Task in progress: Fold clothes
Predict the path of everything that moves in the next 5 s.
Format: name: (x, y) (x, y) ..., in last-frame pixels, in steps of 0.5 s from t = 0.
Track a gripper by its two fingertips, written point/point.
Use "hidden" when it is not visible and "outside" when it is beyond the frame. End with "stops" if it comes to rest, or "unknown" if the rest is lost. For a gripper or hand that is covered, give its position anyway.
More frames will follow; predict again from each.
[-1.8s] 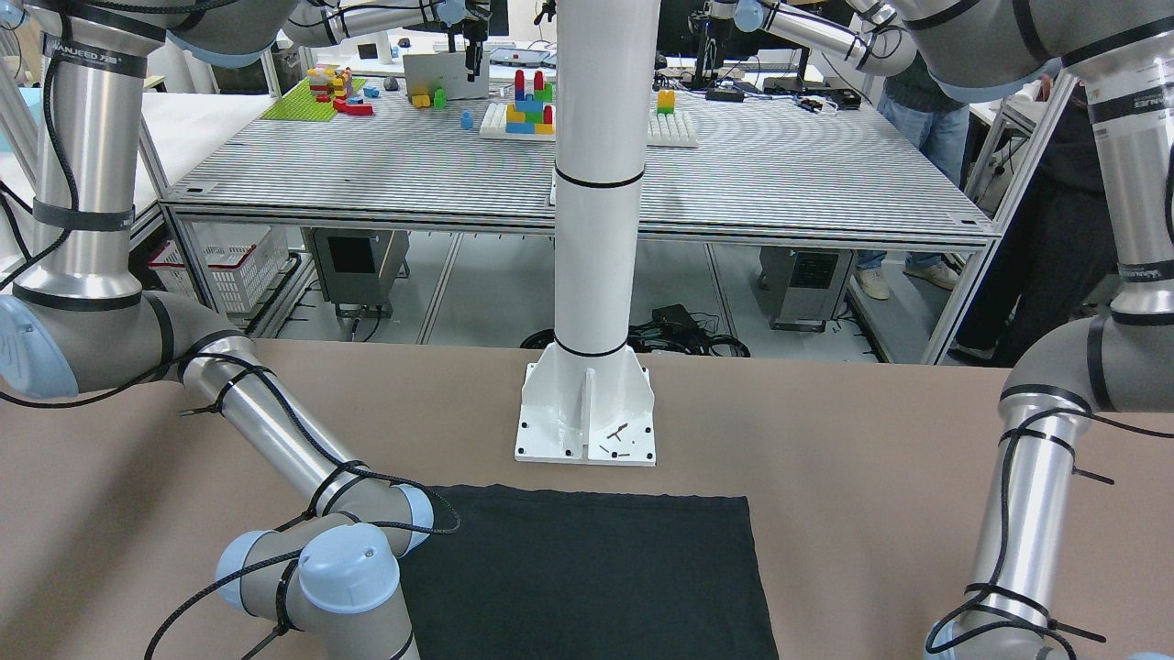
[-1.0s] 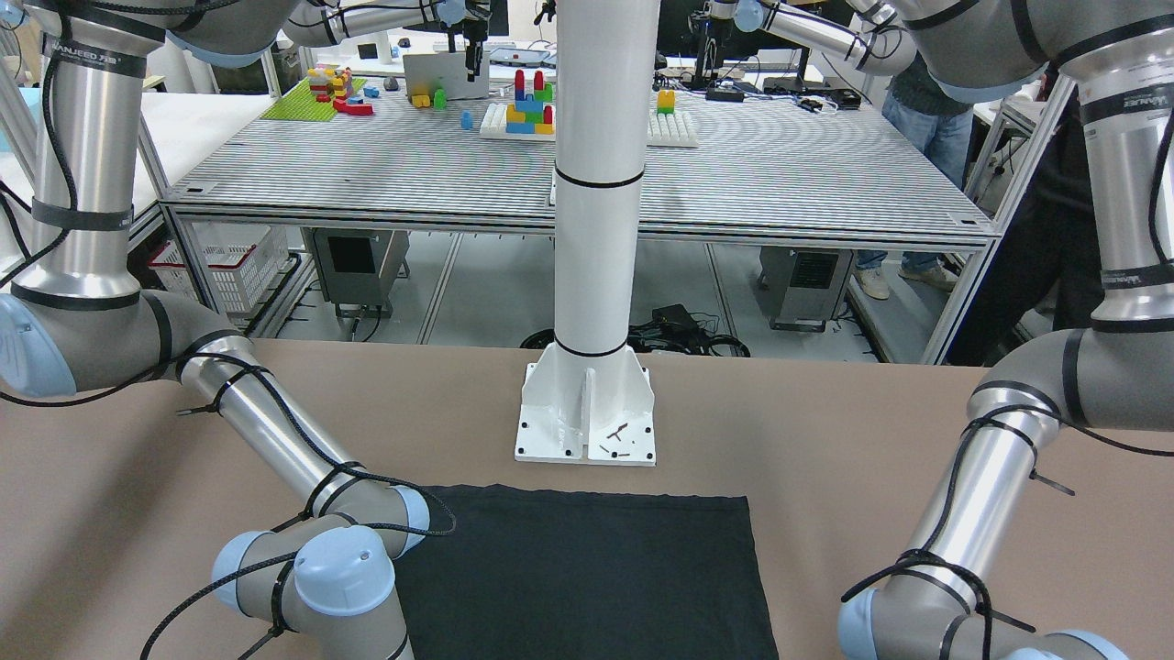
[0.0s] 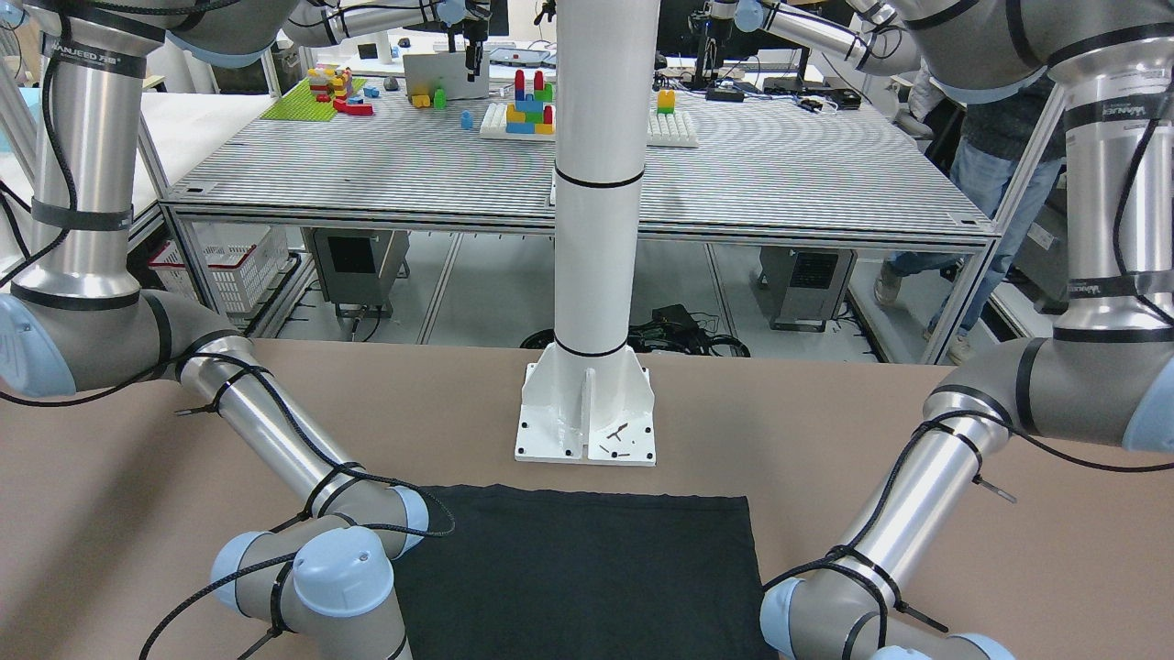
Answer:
left gripper: outside outside outside outside outside (361, 524)/(404, 533) (371, 505)/(403, 510) (381, 488)/(401, 488) (390, 489)/(396, 489) (389, 482)/(394, 482) (390, 477)/(396, 477)
right gripper: outside outside outside outside outside (703, 599)/(756, 610) (702, 596)/(755, 607) (701, 592)/(754, 603) (704, 591)/(757, 602) (719, 579)/(771, 588) (730, 564)/(780, 570)

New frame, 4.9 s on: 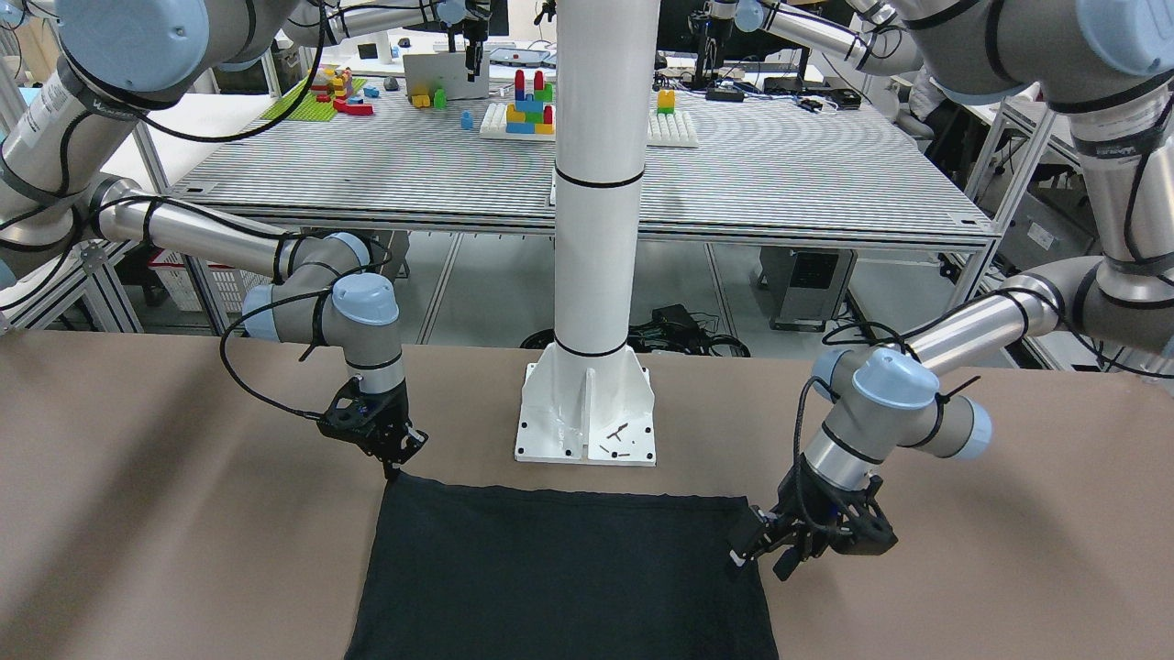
left gripper: (387, 477)/(393, 477) (403, 477)/(409, 477) (418, 477)/(424, 477) (418, 477)/(424, 477) (418, 477)/(424, 477) (418, 477)/(424, 477) (418, 477)/(424, 477) (419, 476)/(424, 476) (422, 464)/(428, 464) (425, 452)/(433, 452) (391, 517)/(399, 516)
right gripper: (730, 570)/(781, 577) (731, 539)/(774, 541) (732, 511)/(766, 507) (732, 503)/(761, 499) (732, 497)/(756, 493) (735, 497)/(755, 495) (739, 497)/(753, 497) (745, 498)/(751, 498) (749, 484)/(755, 484) (754, 470)/(759, 470) (782, 536)/(788, 536)

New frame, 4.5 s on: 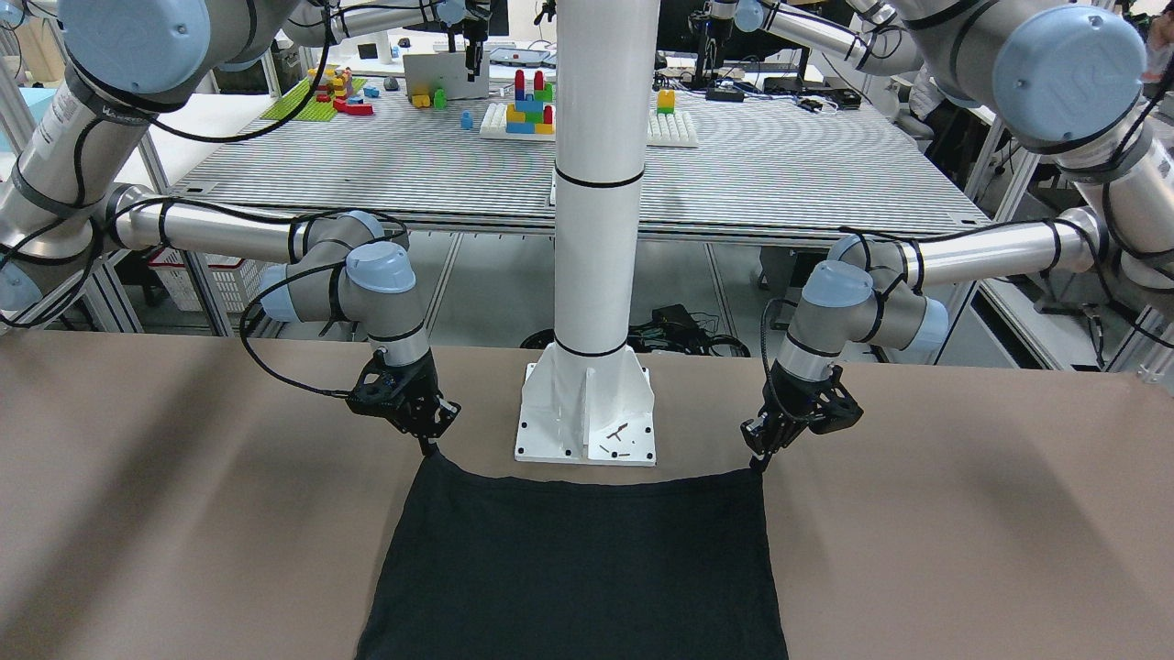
black cloth: (578, 570) (573, 595) (568, 620) (534, 641) (451, 653) (426, 656) hidden hidden hidden hidden hidden
left gripper: (426, 451)/(433, 451) (389, 523)/(397, 521) (352, 595)/(360, 592) (328, 640)/(338, 636) outside outside outside outside outside outside outside
right gripper: (754, 469)/(759, 469) (784, 541)/(791, 541) (814, 613)/(822, 613) (833, 658)/(842, 658) outside outside outside outside outside outside outside

